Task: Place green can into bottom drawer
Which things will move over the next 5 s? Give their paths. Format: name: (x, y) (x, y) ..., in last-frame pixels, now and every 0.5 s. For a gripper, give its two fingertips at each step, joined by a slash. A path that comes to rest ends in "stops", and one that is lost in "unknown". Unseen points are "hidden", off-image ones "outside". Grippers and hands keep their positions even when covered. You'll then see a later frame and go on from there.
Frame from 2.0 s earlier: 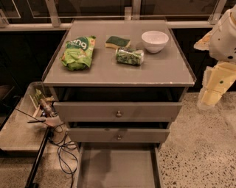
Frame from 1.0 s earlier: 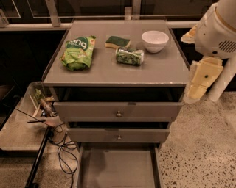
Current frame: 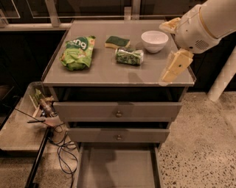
robot gripper: (162, 83)/(160, 27) (161, 83)/(158, 28) (157, 84)/(155, 32) (153, 80)/(152, 34) (148, 76)/(148, 32) (144, 72)/(144, 29) (139, 67)/(140, 26) (135, 69)/(134, 29) (132, 70)/(130, 33) (129, 72)/(127, 36) (128, 75)/(126, 40)

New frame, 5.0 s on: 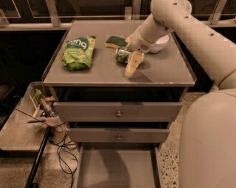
green can: (130, 56) (129, 58) (128, 59) (128, 59) (128, 59) (130, 54) (134, 47) (140, 48) (145, 55) (142, 62) (138, 70)
robot gripper: (128, 75)/(126, 40) (126, 70)/(125, 47) (125, 67)/(124, 49) (125, 66)/(124, 49) (124, 65)/(123, 49) (126, 61)/(125, 44) (129, 55)/(129, 37) (135, 57)/(135, 37) (139, 62)/(144, 42) (135, 68)/(143, 49) (131, 75)/(138, 57)

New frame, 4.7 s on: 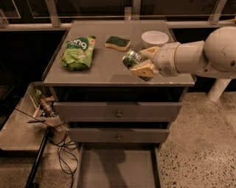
green can: (139, 65) (138, 72) (137, 84) (136, 99) (136, 113) (137, 122) (133, 128) (130, 136) (132, 146) (134, 153) (135, 154)
robot gripper: (132, 71)/(140, 52) (130, 78)/(138, 59) (128, 90)/(137, 72) (127, 104)/(138, 87) (126, 119)/(138, 103) (128, 128)/(139, 112) (124, 133)/(135, 118) (121, 142)/(130, 126) (124, 151)/(132, 136) (126, 157)/(134, 143) (128, 157)/(136, 145)

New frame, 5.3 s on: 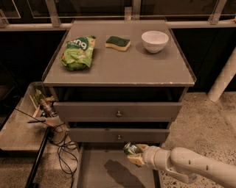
green can: (135, 154) (135, 153) (136, 152) (136, 153) (135, 154) (133, 156) (128, 161) (126, 160) (126, 161) (127, 162) (128, 163)
robot gripper: (128, 157)/(136, 145) (128, 156)/(136, 144) (130, 156)/(136, 144) (130, 157)/(135, 145) (130, 159)/(134, 146) (128, 162)/(132, 149) (123, 167)/(127, 154) (122, 166)/(126, 154) (122, 167)/(126, 154) (123, 167)/(127, 155) (124, 168)/(128, 156)

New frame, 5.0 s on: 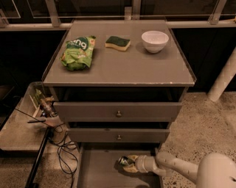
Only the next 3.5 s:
green can: (128, 163) (128, 163) (127, 164) (126, 165) (126, 165) (126, 166) (126, 168) (128, 171)
robot gripper: (124, 168)/(128, 156) (124, 169)/(128, 157) (123, 169)/(127, 158) (122, 170)/(126, 159) (122, 170)/(126, 159) (122, 171)/(126, 159) (121, 172)/(125, 160) (121, 179)/(130, 155)

